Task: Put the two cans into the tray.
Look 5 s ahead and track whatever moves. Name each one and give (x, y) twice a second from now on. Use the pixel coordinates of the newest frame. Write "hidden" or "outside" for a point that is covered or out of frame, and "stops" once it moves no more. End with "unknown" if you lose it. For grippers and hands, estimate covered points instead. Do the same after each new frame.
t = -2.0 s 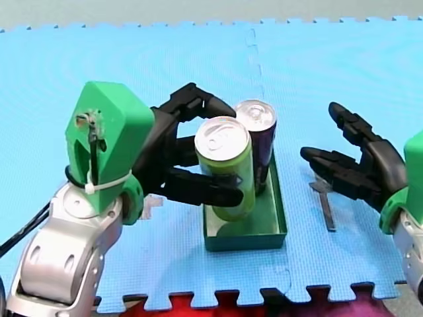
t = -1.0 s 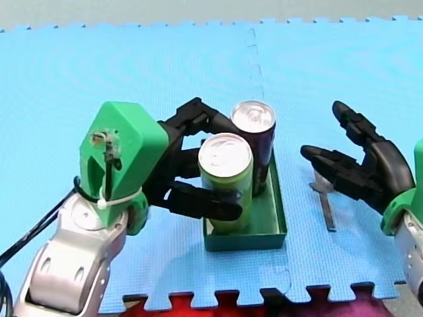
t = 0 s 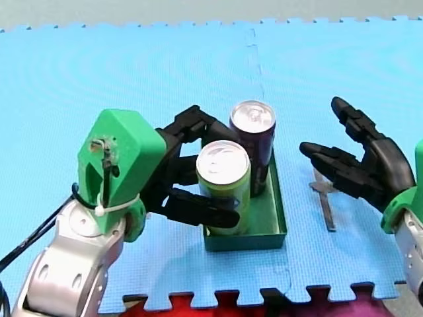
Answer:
green drink can: (224, 188) (221, 190) (221, 193) (226, 188) (232, 182) (236, 178) (233, 183) (230, 190) (229, 192) stops
robot's left hand: (244, 179) (240, 181) (236, 187) (241, 183) (250, 169) (250, 168) (250, 173) (244, 184) (242, 186) stops
robot's right hand: (312, 148) (311, 148) (309, 150) (308, 151) (307, 156) (306, 159) (309, 155) (313, 151) stops

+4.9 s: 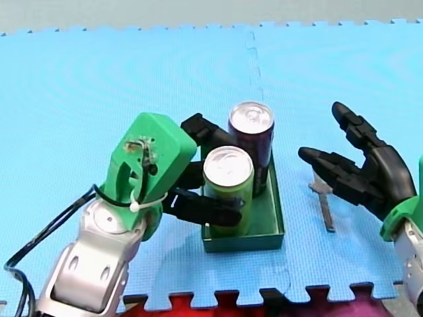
robot's left hand: (240, 187) (231, 193) (230, 196) (231, 194) (230, 191) (230, 188) (227, 189) (202, 187) (199, 189) (148, 188) (114, 185)

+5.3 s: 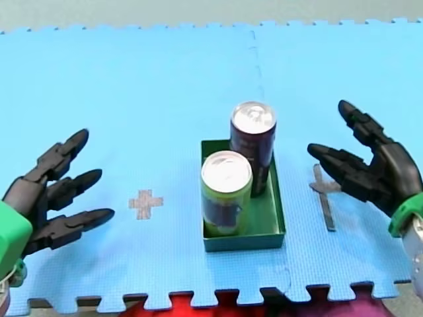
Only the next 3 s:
robot's left hand: (106, 186) (104, 198) (106, 198) (106, 190) (124, 187) (117, 191) (112, 199)
robot's right hand: (321, 149) (321, 151) (320, 154) (320, 156) (314, 166) (330, 183) (335, 177)

